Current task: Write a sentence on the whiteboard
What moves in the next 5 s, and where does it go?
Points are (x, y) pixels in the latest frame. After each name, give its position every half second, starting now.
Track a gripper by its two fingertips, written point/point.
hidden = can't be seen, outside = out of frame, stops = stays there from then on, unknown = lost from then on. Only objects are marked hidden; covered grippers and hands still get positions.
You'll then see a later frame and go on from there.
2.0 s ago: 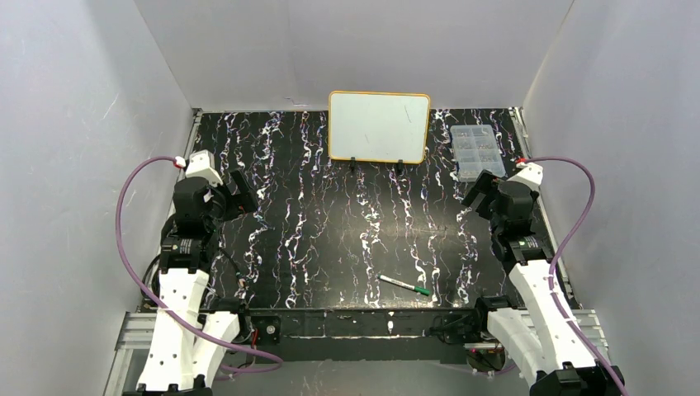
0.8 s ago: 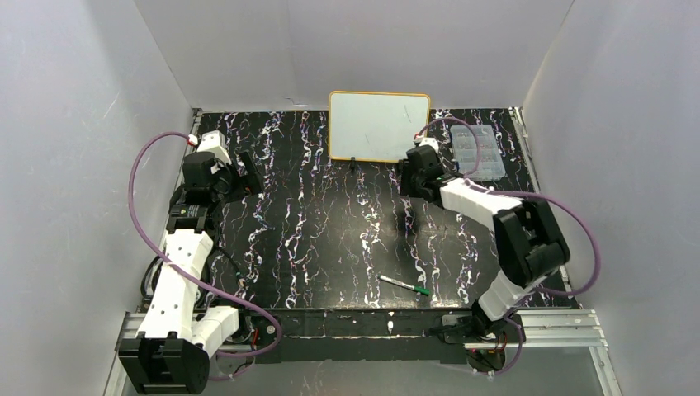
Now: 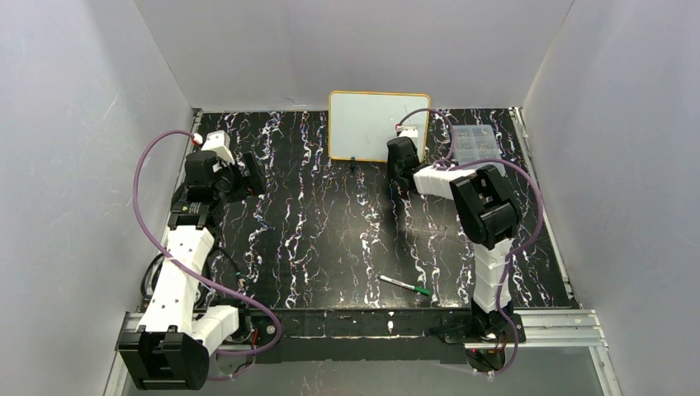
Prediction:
yellow-framed whiteboard: (378, 127) (376, 126) (382, 140) (383, 161) (378, 179) (366, 192) (362, 199) stops
green marker cap: (422, 291) (422, 291) (422, 291) (422, 291) (422, 291) (422, 291) (422, 291) (422, 291) (422, 291) (419, 291) (401, 292)
robot's right gripper: (394, 170)/(404, 170) (397, 166)/(400, 166) (402, 176)/(405, 176) (408, 201)/(411, 201) (406, 218)/(409, 218) (392, 233)/(395, 233) (390, 243)/(399, 242) (395, 261)/(411, 259) (395, 279)/(413, 272) (393, 284)/(405, 277) (391, 272)/(391, 272)

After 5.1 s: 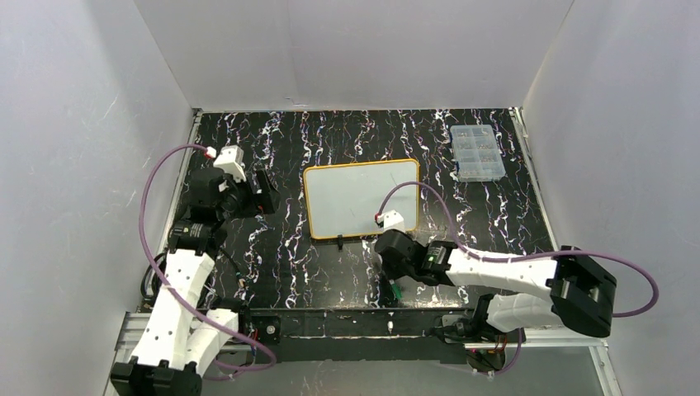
white marker: (389, 278) (360, 229) (348, 210) (345, 206) (345, 214) (344, 226) (352, 248) (356, 252) (358, 254) stops
green marker cap: (396, 292) (364, 254) (347, 237) (343, 233) (337, 238) (329, 246) (334, 264) (337, 268) (338, 270) stops
robot's left gripper: (252, 197)/(282, 194) (291, 212)/(311, 219) (319, 234)/(330, 245) (344, 238)/(353, 244) (345, 238)/(347, 239) (330, 255)/(331, 258) (333, 274)/(334, 277) (336, 276)/(337, 279) (337, 278)/(338, 281) stops
robot's right gripper: (385, 265)/(385, 265) (360, 219)/(360, 219) (347, 204)/(347, 204) (345, 202)/(345, 202) (347, 205)/(361, 202) (358, 219)/(381, 207) (358, 237)/(371, 229) (355, 250)/(365, 247) (355, 256)/(357, 256) stops

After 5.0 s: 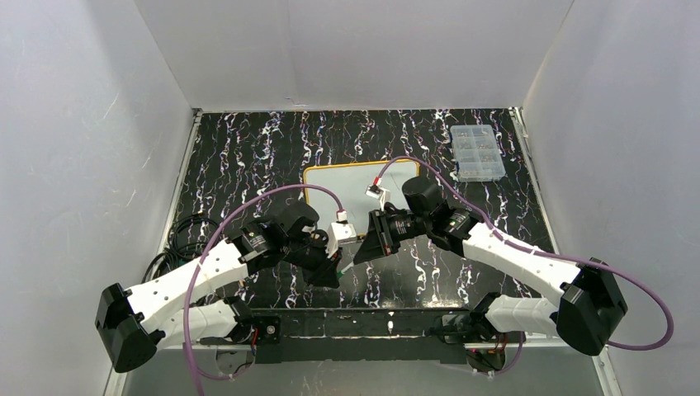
white marker: (360, 257) (362, 253) (367, 245) (385, 236) (398, 223) (402, 219) (404, 219) (405, 216) (403, 210) (390, 206) (394, 200)
green marker cap: (340, 273) (342, 269) (340, 261) (322, 260) (299, 259) (295, 264) stops
robot's left gripper: (338, 282)/(339, 285) (343, 273)/(344, 276) (336, 269)/(338, 272) (326, 261)/(328, 264) (295, 262)/(298, 262) (291, 267)/(294, 266) (284, 271)/(301, 269) (276, 251)/(308, 250) (268, 213)/(299, 214) (273, 177)/(297, 178) (294, 227)/(314, 225)
robot's right gripper: (353, 260)/(354, 260) (359, 253)/(361, 252) (374, 238)/(375, 237) (385, 234)/(386, 233) (396, 218)/(398, 217) (401, 218)/(402, 217) (403, 218)/(404, 217) (404, 216)/(406, 215) (400, 208)/(402, 207) (386, 204)/(388, 204) (390, 197)/(392, 197)

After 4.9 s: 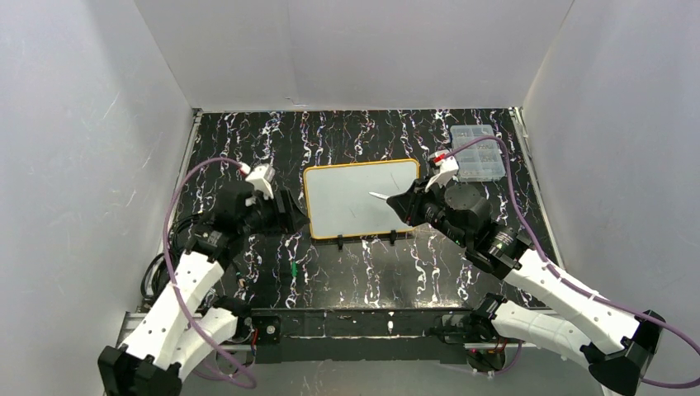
yellow-framed whiteboard: (362, 199) (362, 199) (362, 199) (362, 199) (364, 203) (368, 213) (373, 222) stops
white marker: (394, 200) (399, 198) (401, 196) (402, 195) (402, 195) (404, 195) (409, 194) (409, 194) (401, 197) (375, 205) (360, 210)
robot's left gripper: (288, 220)/(308, 218) (318, 243)/(333, 240) (328, 248)/(342, 246) (335, 244)/(344, 244) (337, 243)/(340, 243) (341, 256)/(345, 256) (346, 271)/(356, 271) (335, 277)/(359, 279) (309, 225)/(334, 236) (311, 201)/(328, 211) (318, 200)/(327, 205)
robot's right gripper: (389, 198)/(391, 198) (396, 196)/(398, 195) (399, 193)/(401, 193) (400, 193)/(402, 193) (400, 193)/(402, 193) (402, 194)/(404, 193) (409, 193)/(411, 192) (410, 193)/(412, 192) (400, 196)/(401, 195) (374, 204)/(375, 203) (355, 208)/(357, 207)

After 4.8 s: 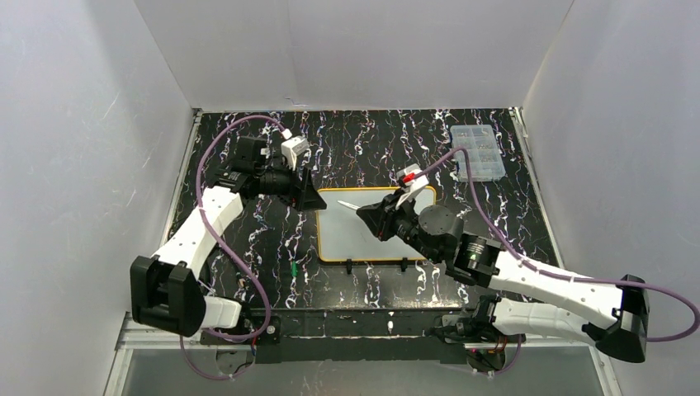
white marker: (362, 210) (355, 211) (350, 212) (347, 212) (347, 211) (347, 210) (352, 208) (351, 209) (349, 211) (350, 213) (352, 217)
robot's right gripper: (359, 208)/(361, 207) (350, 208)/(352, 207) (344, 210)/(346, 209) (342, 210)/(344, 208) (340, 208)/(342, 207) (340, 207)/(342, 206) (345, 205)/(347, 205) (349, 204)/(352, 203) (343, 210)/(345, 209) stops

